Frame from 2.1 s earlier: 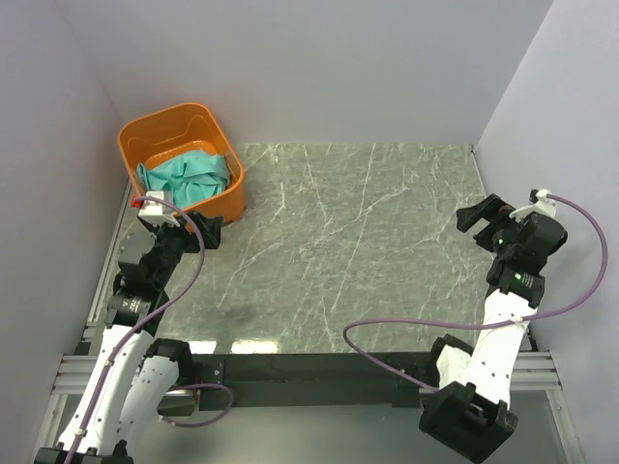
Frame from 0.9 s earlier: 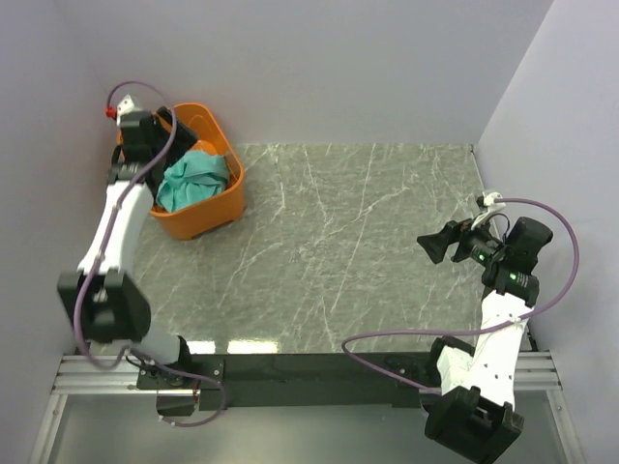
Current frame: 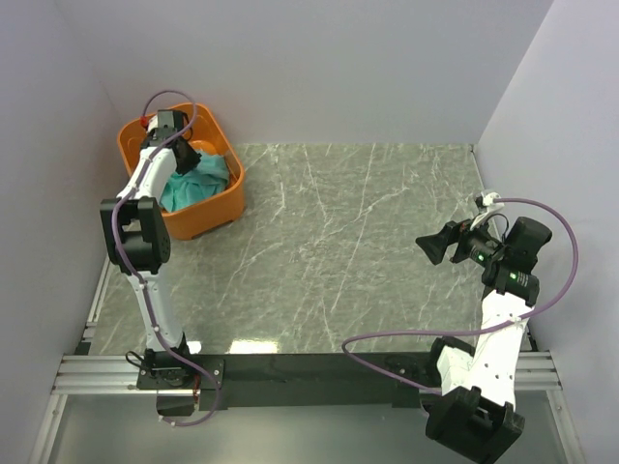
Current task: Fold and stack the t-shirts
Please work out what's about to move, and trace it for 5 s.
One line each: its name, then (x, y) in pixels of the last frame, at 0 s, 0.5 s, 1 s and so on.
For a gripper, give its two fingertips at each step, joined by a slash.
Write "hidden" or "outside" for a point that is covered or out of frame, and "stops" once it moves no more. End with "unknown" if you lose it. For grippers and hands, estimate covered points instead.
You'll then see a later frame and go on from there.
teal t-shirt: (188, 181) (178, 171) (231, 153) (291, 150) (360, 211) (378, 242) (373, 250) (367, 254) (360, 250) stops
robot's left gripper: (191, 169)/(195, 166) (191, 125)/(191, 125) (216, 42)/(216, 42) (299, 27)/(299, 27) (373, 64)/(373, 64) (380, 148)/(380, 148) (327, 158)/(327, 158) (294, 192)/(321, 200) (244, 219)/(273, 228) (229, 226)/(261, 237) (227, 230)/(259, 241)
robot's right gripper: (418, 238)/(441, 229) (417, 237)/(441, 229) (418, 237)/(441, 228) (418, 236)/(442, 227) (420, 235)/(444, 227) (422, 235)/(448, 227) (421, 235)/(446, 228) (412, 240)/(435, 230) (364, 278)/(376, 256) (344, 275)/(360, 259) (349, 275)/(362, 268)

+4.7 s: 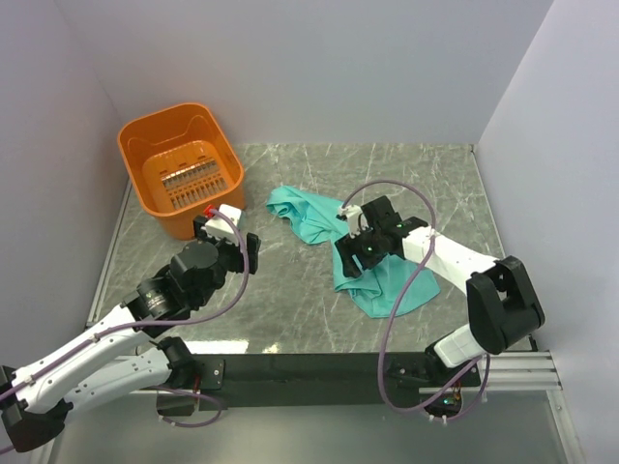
teal t-shirt: (360, 250) (360, 250) (363, 249) (370, 248) (375, 247) (378, 242) (380, 238) (352, 221) (355, 201) (369, 157) (363, 213)
robot's left gripper: (227, 229)/(259, 240) (227, 230)/(259, 242) (229, 231)/(260, 242) (251, 236)/(276, 258) (295, 220)/(313, 245) (296, 223)/(314, 244) (297, 227)/(297, 227) (254, 173)/(254, 173) (268, 146)/(268, 146) (278, 93)/(278, 93) (304, 272)/(305, 273)
robot's right gripper: (345, 274)/(360, 263) (351, 275)/(359, 271) (359, 254)/(359, 254) (386, 197)/(386, 197) (396, 195)/(396, 195) (403, 198)/(403, 198) (425, 181)/(425, 181) (463, 149)/(463, 149) (460, 110)/(460, 110) (506, 81)/(506, 81) (429, 273)/(429, 273)

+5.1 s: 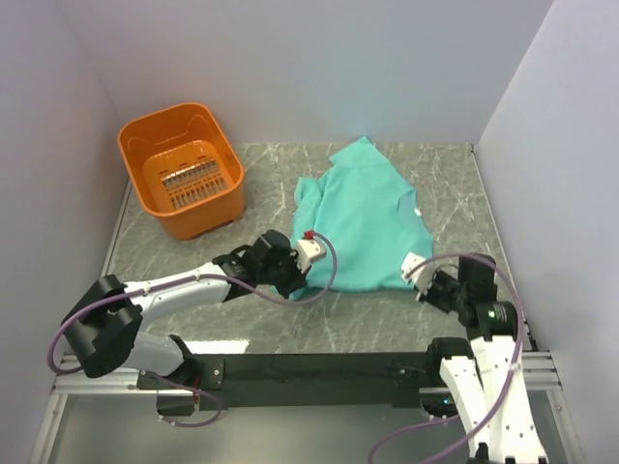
teal t-shirt: (362, 225) (360, 256) (356, 261) (356, 261) (356, 261) (356, 261) (360, 269) stops
robot's left gripper: (304, 283)/(305, 283) (303, 290)/(313, 309) (282, 209)/(309, 222) (259, 221)/(286, 236) (250, 220)/(278, 235) (251, 221)/(279, 236) (251, 221)/(279, 237) (254, 222)/(280, 238) stops
robot's right gripper: (428, 287)/(428, 287) (431, 308)/(433, 302) (403, 261)/(423, 244) (394, 200)/(417, 198) (409, 202)/(428, 202) (412, 208)/(415, 208) (435, 250)/(435, 250) (443, 248)/(453, 246) (433, 205)/(444, 207) (433, 200)/(443, 202) (433, 204)/(438, 205)

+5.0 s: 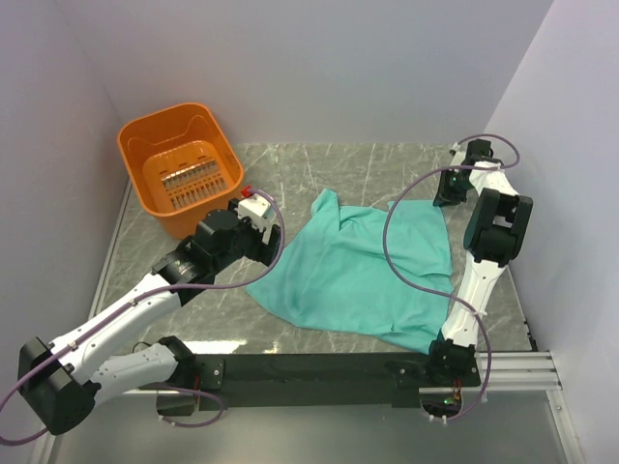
teal t-shirt: (363, 272) (363, 271) (364, 268) (365, 268) (365, 268) (358, 263) (360, 259) stops
robot's left gripper: (257, 224)/(283, 241) (262, 224)/(286, 238) (305, 179)/(324, 181) (328, 198)/(344, 201) (328, 204)/(328, 204) (280, 201)/(280, 201) (286, 184)/(286, 184) (271, 187)/(290, 189) (284, 157)/(303, 159) (283, 177)/(300, 178) (295, 177)/(296, 177)
robot's right gripper: (434, 204)/(437, 205) (430, 203)/(430, 203) (432, 185)/(432, 185) (429, 190)/(429, 190) (429, 190)/(429, 190) (444, 187)/(444, 187) (462, 182)/(462, 182) (455, 182)/(455, 182) (444, 182)/(444, 182) (440, 182)/(440, 182) (439, 183)/(439, 183)

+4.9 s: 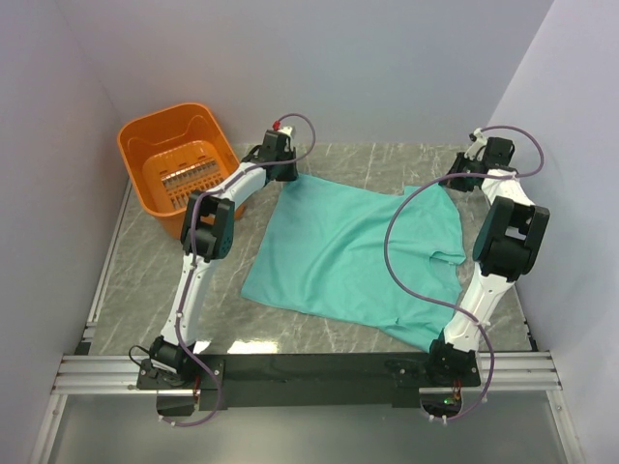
teal t-shirt: (359, 256) (353, 248) (346, 237) (349, 216) (386, 141) (385, 214) (341, 258) (340, 251) stops
robot's left gripper: (294, 177)/(298, 177) (280, 165)/(280, 165) (273, 144)/(273, 144) (279, 125)/(279, 125) (203, 78)/(203, 78) (163, 81)/(163, 81) (259, 145)/(259, 145) (294, 151)/(294, 151) (290, 143)/(290, 143) (287, 154)/(287, 154) (284, 153)/(284, 153)
robot's right gripper: (439, 183)/(439, 183) (437, 183)/(437, 183) (430, 168)/(430, 168) (437, 135)/(437, 135) (553, 81)/(553, 81) outside (451, 167)/(451, 167) (436, 176)/(436, 176) (436, 170)/(436, 170) (428, 173)/(428, 173) (427, 189)/(427, 189)

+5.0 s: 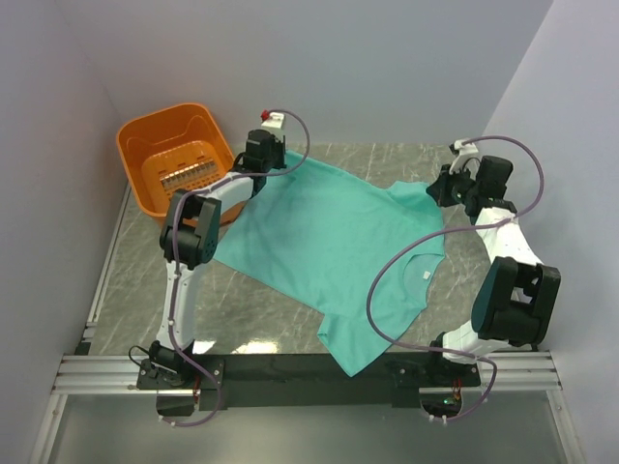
robot's left gripper: (284, 152)/(284, 152) (278, 156)/(278, 156) (276, 149)/(276, 149) (272, 158)/(272, 158) (272, 157)/(272, 157) (270, 167)/(270, 167) (270, 165)/(270, 165) (269, 167)/(270, 167) (260, 152)/(279, 163) (262, 147)/(285, 158) (260, 131)/(284, 143)
robot's right gripper: (428, 189)/(428, 189) (437, 192)/(437, 192) (439, 197)/(439, 197) (442, 200)/(442, 200) (439, 208)/(439, 208) (438, 216)/(438, 216) (437, 218)/(437, 218) (437, 219)/(437, 219) (433, 225)/(433, 225) (432, 228)/(432, 228) (428, 236)/(428, 236)

